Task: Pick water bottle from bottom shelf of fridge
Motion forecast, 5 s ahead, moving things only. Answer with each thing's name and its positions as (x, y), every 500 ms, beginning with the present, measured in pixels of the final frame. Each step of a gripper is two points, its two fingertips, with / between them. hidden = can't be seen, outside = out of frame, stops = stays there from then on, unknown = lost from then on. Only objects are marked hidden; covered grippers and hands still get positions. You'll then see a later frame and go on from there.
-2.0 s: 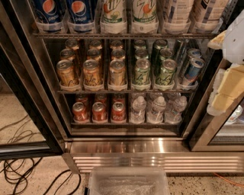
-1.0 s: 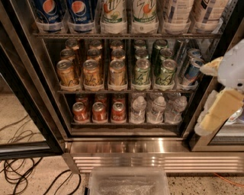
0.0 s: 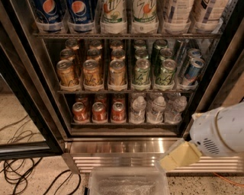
robot gripper: (157, 167)/(193, 116) (157, 162)/(193, 125) (156, 157)/(193, 134) (156, 147)/(192, 126) (154, 150)/(190, 128) (148, 149)/(186, 125) (142, 148)/(182, 122) (138, 147)/(178, 123) (137, 149)/(175, 128) (138, 152)/(176, 132) (138, 153)/(177, 134)

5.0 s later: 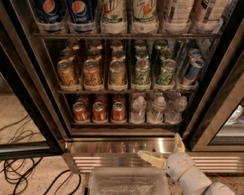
robot gripper: (138, 153)/(177, 134) (136, 149)/(176, 126) (137, 145)/(178, 122) (140, 140)/(181, 121) (143, 136)/(184, 120) (147, 135)/(188, 121) (152, 133)/(190, 123) (155, 134)/(187, 124) (156, 136)/(185, 127) (155, 135)/(180, 128) (152, 132)/(177, 125)

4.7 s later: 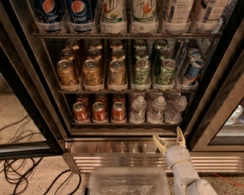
robot gripper: (154, 136)/(178, 127) (152, 130)/(176, 124) (152, 126)/(177, 121) (154, 124)/(179, 118) (156, 123)/(181, 117) (158, 123)/(182, 117) (160, 117)/(184, 113) (163, 111)/(185, 109) (164, 110)/(185, 108) (166, 109)/(184, 107) (166, 109)/(184, 108)

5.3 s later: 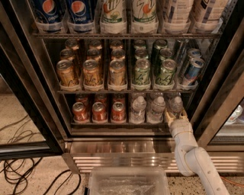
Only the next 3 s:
clear plastic water bottle: (175, 109) (176, 113) (177, 115) (178, 117) (179, 122) (180, 127) (178, 132)
robot gripper: (166, 110)/(183, 109) (167, 113)/(185, 112) (168, 114)/(187, 114) (169, 116)/(189, 116) (169, 121)/(189, 121) (168, 129)/(191, 128) (167, 137)/(190, 133)

